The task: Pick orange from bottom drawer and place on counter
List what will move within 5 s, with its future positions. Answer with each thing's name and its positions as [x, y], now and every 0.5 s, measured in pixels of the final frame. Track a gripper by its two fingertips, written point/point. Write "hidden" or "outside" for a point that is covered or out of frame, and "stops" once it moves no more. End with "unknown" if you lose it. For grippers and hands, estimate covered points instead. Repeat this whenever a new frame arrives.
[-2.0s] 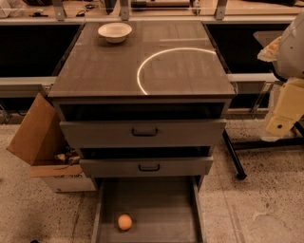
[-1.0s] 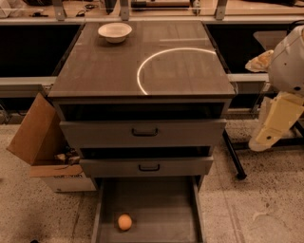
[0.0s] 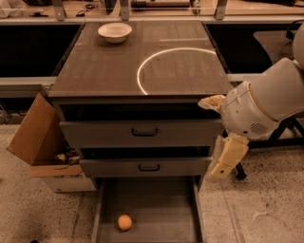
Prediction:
robot gripper: [199, 103]/[210, 178] [181, 120]/[192, 191] [163, 137]/[174, 203] [151, 148]/[159, 211] [147, 154]/[155, 215] [138, 167]/[145, 223] [135, 173]/[140, 227] [131, 178]/[135, 230] [129, 183]/[131, 232] [126, 187]/[128, 234] [126, 190]/[127, 236]

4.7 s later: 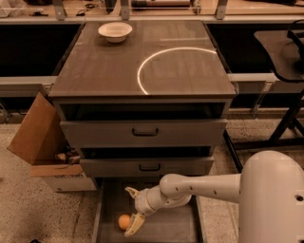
orange: [125, 222] [125, 222] [125, 222] [125, 222] [125, 222] [125, 222] [125, 222] [125, 222] [126, 222] [130, 220] [137, 217]
robot gripper: [125, 188]/[126, 235] [126, 191]/[127, 236] [126, 193]/[127, 237] [122, 196]/[123, 238] [122, 197]/[123, 238] [122, 198]/[123, 238] [122, 199]/[123, 238] [120, 207]/[121, 234] [120, 212]/[121, 231] [124, 213]/[125, 230] [130, 209]/[132, 228]

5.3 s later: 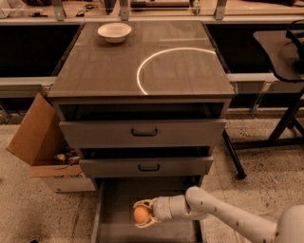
orange: [142, 215] [142, 214] [144, 211] [153, 198] [160, 185] [162, 179] [168, 167] [177, 142] [179, 134] [190, 117] [198, 101]
robot gripper: [134, 206]/[136, 225] [135, 205]/[137, 225] [136, 202]/[139, 222] [144, 189]/[147, 210] [151, 176]/[154, 198] [152, 170]/[156, 192] [158, 158]/[161, 179] [166, 133]/[169, 154] [169, 124]/[171, 145] [179, 108]/[181, 129] [187, 91]/[188, 111]

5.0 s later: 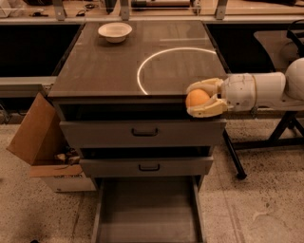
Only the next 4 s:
orange: [198, 101] [198, 87] [196, 77] [194, 70] [192, 62] [190, 61] [189, 61] stops
robot gripper: [187, 91]/[188, 111] [189, 76]/[186, 93] [189, 66]/[184, 81] [189, 59]/[182, 72] [189, 51]/[181, 63] [187, 50]/[179, 61] [186, 49]/[177, 61] [200, 47]/[183, 67] [214, 45]/[190, 74]

